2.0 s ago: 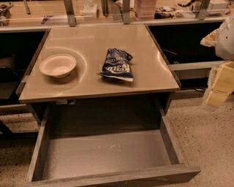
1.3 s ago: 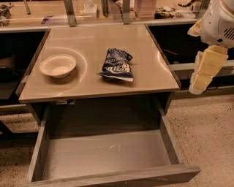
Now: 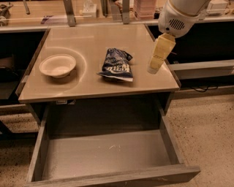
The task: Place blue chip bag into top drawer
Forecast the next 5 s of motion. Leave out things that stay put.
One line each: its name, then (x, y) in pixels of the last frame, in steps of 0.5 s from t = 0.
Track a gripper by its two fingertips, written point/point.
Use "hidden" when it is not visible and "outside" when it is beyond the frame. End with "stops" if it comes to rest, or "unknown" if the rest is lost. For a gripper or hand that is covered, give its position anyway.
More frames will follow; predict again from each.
robot gripper with yellow fingers: (152, 72)/(159, 23) (144, 74)/(150, 26) (134, 73)/(139, 28) (124, 69)/(128, 28) (120, 71)/(124, 31) (114, 75)/(120, 38) (111, 79)/(117, 43) (110, 82)/(116, 48) (109, 84)/(116, 53) (110, 79)/(114, 65) (111, 77)/(114, 68)

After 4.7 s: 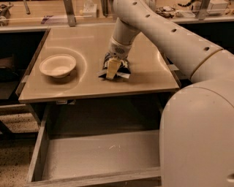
blue chip bag: (116, 66) (117, 66) (122, 67) (128, 71) (130, 76) (128, 81) (121, 90) (116, 100) (110, 118) (106, 130) (102, 136)
robot gripper with yellow fingers: (110, 78)/(113, 68) (112, 76)/(115, 68) (117, 77)/(119, 70) (122, 81)/(124, 73) (124, 86)/(126, 78) (121, 92)/(123, 83) (113, 101)/(116, 92) (107, 111)/(110, 102) (99, 129)/(103, 119) (95, 140)/(99, 131) (91, 146)/(95, 137)

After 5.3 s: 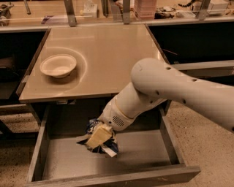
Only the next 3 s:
blue chip bag: (100, 138) (96, 140) (92, 141) (90, 142) (90, 142) (90, 143) (91, 145)
robot gripper with yellow fingers: (89, 147)/(92, 138) (86, 148)/(89, 140) (83, 149)/(86, 141) (81, 149)/(84, 141) (81, 149)/(84, 141) (80, 151)/(85, 138) (78, 159)/(89, 126)

